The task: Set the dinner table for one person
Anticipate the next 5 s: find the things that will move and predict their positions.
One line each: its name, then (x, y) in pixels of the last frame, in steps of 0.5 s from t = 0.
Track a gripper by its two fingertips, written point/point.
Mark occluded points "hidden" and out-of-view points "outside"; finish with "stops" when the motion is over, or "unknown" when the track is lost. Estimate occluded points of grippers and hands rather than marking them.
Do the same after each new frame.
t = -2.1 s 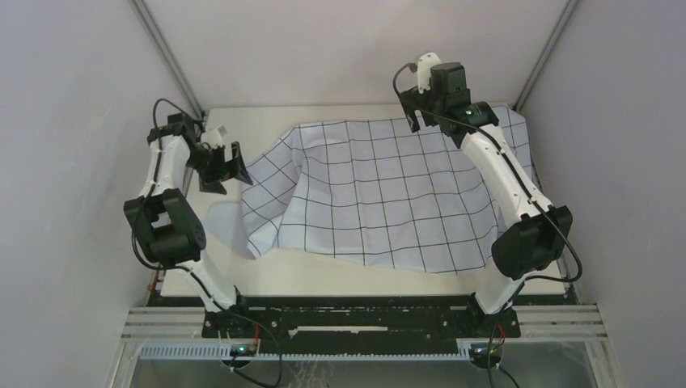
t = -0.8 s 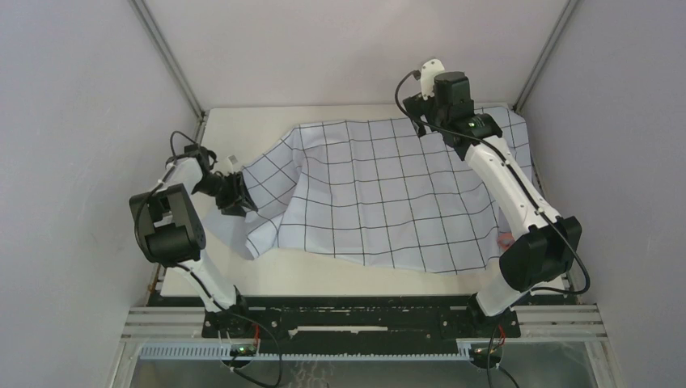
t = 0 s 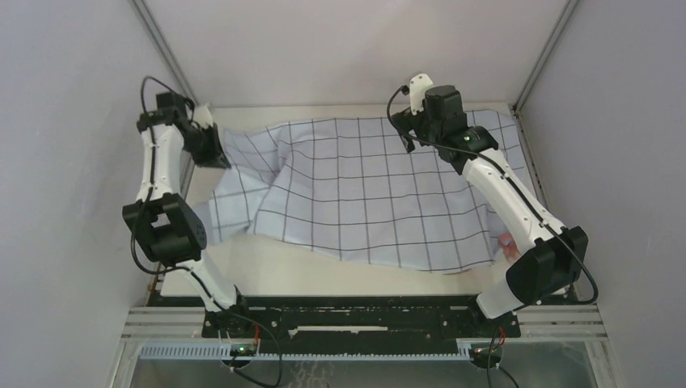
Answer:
light blue checked tablecloth: (372, 188) (353, 181) (345, 179) (345, 179) (343, 177) stops
robot's left gripper: (230, 166)/(230, 166) (221, 147)/(221, 147) (224, 158)/(224, 158) (220, 155)/(220, 155) (215, 151)/(215, 151) (211, 147)/(211, 147) (195, 138)/(195, 138) (186, 131)/(194, 131) (191, 157)/(219, 155) (176, 226)/(204, 217) (165, 236)/(194, 229)
robot's right gripper: (407, 135)/(435, 119) (379, 186)/(400, 166) (387, 207)/(405, 187) (400, 205)/(400, 205) (413, 205)/(413, 205) (435, 204)/(435, 204) (461, 205)/(461, 205) (467, 203)/(467, 203) (447, 186)/(447, 186) (435, 180)/(435, 180) (422, 176)/(423, 175)

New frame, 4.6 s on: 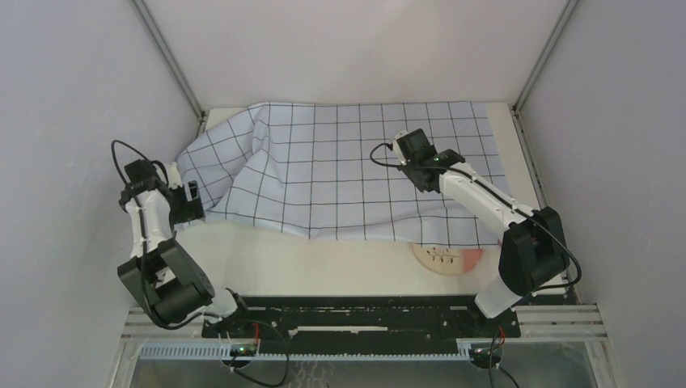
robot's left gripper: (174, 227)/(202, 219) (163, 233)/(192, 226) (168, 225)/(193, 219) (188, 223)/(195, 221) (190, 201)/(190, 201) (196, 193)/(196, 193) (200, 195)/(200, 195) (200, 205)/(200, 205) (209, 207)/(209, 207) (211, 213)/(211, 213) (214, 231)/(223, 226)
robot's right gripper: (429, 180)/(429, 180) (418, 175)/(418, 175) (411, 173)/(411, 173) (411, 172)/(411, 172) (392, 194)/(392, 194) (377, 214)/(377, 214) (384, 201)/(384, 201) (387, 191)/(387, 191) (357, 186)/(359, 184) (364, 203)/(365, 202) (372, 195)/(373, 194)

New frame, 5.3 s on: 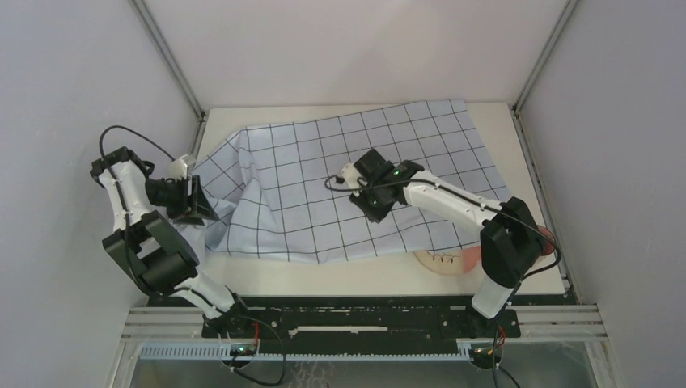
robot's left gripper: (208, 223)/(219, 218) (199, 212)/(208, 206) (192, 190)/(205, 184) (189, 166)/(203, 162) (198, 180)/(211, 175) (203, 192)/(217, 188) (203, 202)/(224, 196) (197, 204)/(222, 199) (197, 214)/(224, 209) (183, 224)/(210, 212) (163, 236)/(189, 220)
robot's right gripper: (370, 220)/(372, 217) (357, 252)/(360, 244) (360, 263)/(365, 245) (365, 230)/(374, 214) (387, 190)/(387, 190) (385, 190)/(385, 190) (405, 192)/(405, 192) (429, 192)/(429, 192) (449, 189)/(449, 189) (448, 172)/(448, 172) (439, 166)/(439, 166)

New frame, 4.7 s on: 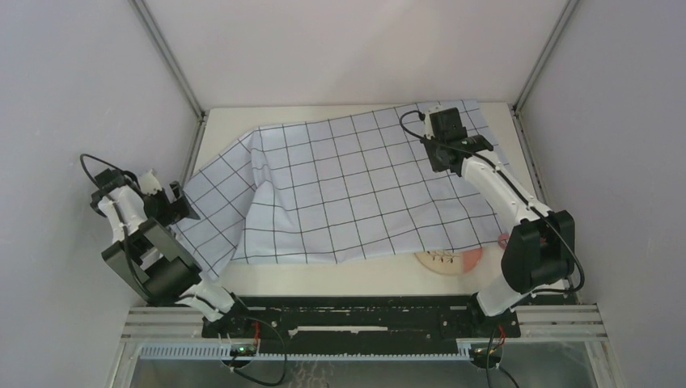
light blue checked tablecloth: (345, 187) (345, 187) (345, 187) (345, 187) (345, 187) (347, 186) (343, 184) (334, 180) (330, 178) (326, 176) (326, 173)
robot's left gripper: (173, 233)/(198, 218) (162, 241)/(188, 226) (164, 241)/(187, 228) (172, 238)/(188, 228) (177, 233)/(187, 227) (189, 214)/(189, 214) (184, 190)/(184, 190) (157, 129)/(157, 129) (169, 132)/(169, 132) (176, 107)/(176, 107) (173, 99)/(173, 99)
robot's right gripper: (441, 163)/(441, 163) (438, 163)/(438, 163) (433, 159)/(433, 159) (426, 162)/(426, 162) (419, 162)/(419, 162) (419, 166)/(419, 166) (420, 166)/(420, 166) (418, 167)/(418, 167) (419, 171)/(419, 171) (416, 171)/(416, 171) (411, 173)/(411, 173)

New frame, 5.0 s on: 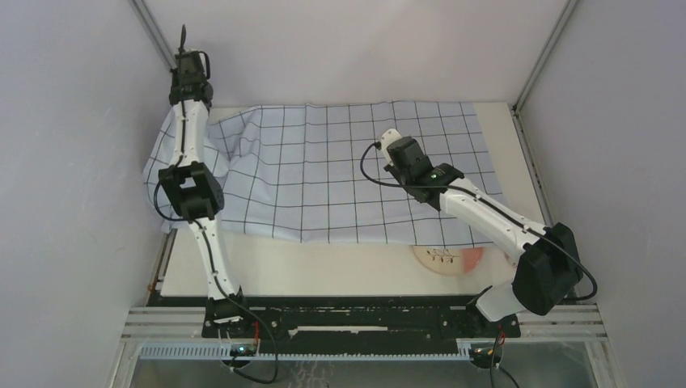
robot's left gripper: (174, 101)/(174, 101) (168, 113)/(198, 116) (174, 194)/(207, 190) (182, 227)/(207, 213) (189, 231)/(214, 217) (194, 247)/(214, 228) (185, 235)/(205, 215) (191, 236)/(209, 216) (193, 236)/(209, 217) (192, 230)/(202, 216) (199, 227)/(202, 224)
robot's right gripper: (412, 173)/(412, 173) (417, 175)/(417, 175) (428, 169)/(428, 169) (427, 166)/(427, 166) (424, 164)/(424, 164) (420, 164)/(420, 164) (412, 165)/(412, 165) (411, 162)/(411, 162) stops

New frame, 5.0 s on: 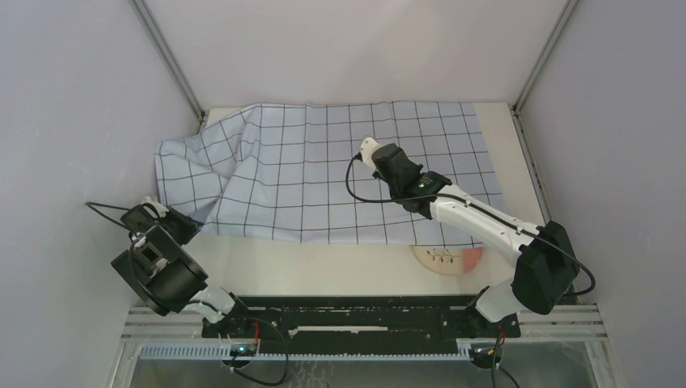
robot's left gripper: (200, 227)/(202, 224) (196, 217)/(196, 217) (196, 192)/(196, 192) (207, 222)/(207, 222) (188, 215)/(208, 202) (184, 216)/(207, 204) (169, 206)/(198, 194) (168, 208)/(197, 196) stops
robot's right gripper: (407, 165)/(407, 165) (398, 174)/(398, 174) (386, 186)/(386, 186) (395, 177)/(395, 177) (401, 176)/(401, 176) (397, 189)/(397, 189) (404, 202)/(404, 202) (419, 204)/(419, 204) (435, 201)/(435, 201) (455, 203)/(455, 203) (476, 194)/(480, 193)

